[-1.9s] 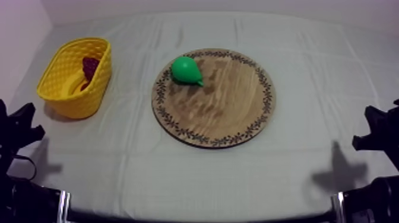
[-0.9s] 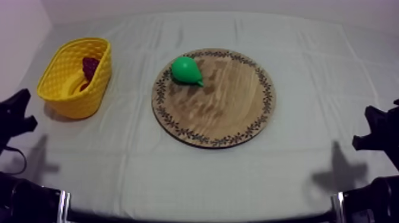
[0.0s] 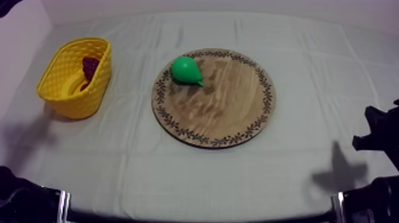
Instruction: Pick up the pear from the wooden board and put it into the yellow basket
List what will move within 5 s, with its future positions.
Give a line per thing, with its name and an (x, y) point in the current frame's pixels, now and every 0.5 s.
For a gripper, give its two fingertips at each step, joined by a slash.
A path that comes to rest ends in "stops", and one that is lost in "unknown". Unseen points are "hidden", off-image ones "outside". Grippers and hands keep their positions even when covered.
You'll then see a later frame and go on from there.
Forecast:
robot's left gripper: outside outside outside outside (169, 30)/(169, 30) (150, 37)/(184, 36) (145, 57)/(190, 57) (163, 65)/(205, 64) (166, 68)/(204, 67) (168, 69)/(205, 71) (167, 72)/(203, 75)

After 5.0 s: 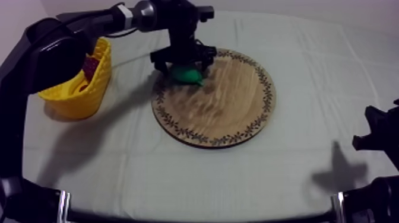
green pear: (186, 70) (187, 70) (188, 70) (189, 70) (169, 50) (150, 31) (78, 24) (65, 40) (67, 61) (68, 64) (77, 85)
robot's left gripper: (167, 72)/(203, 75) (167, 70)/(201, 71) (169, 69)/(202, 71) (174, 70)/(201, 73) (169, 58)/(194, 59) (139, 35)/(167, 34) (68, 22)/(95, 19) (53, 56)/(78, 55) (60, 62)/(84, 62) (62, 64)/(85, 64) (53, 63)/(88, 58)

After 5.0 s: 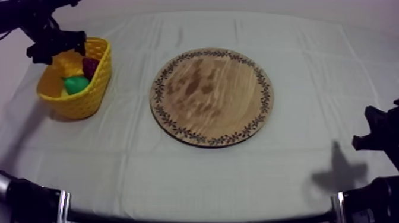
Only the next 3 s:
robot's left gripper: (53, 63)/(88, 58) (49, 42)/(68, 37) (26, 41)/(30, 39) (22, 86)/(22, 86) (32, 108)/(32, 108) stops

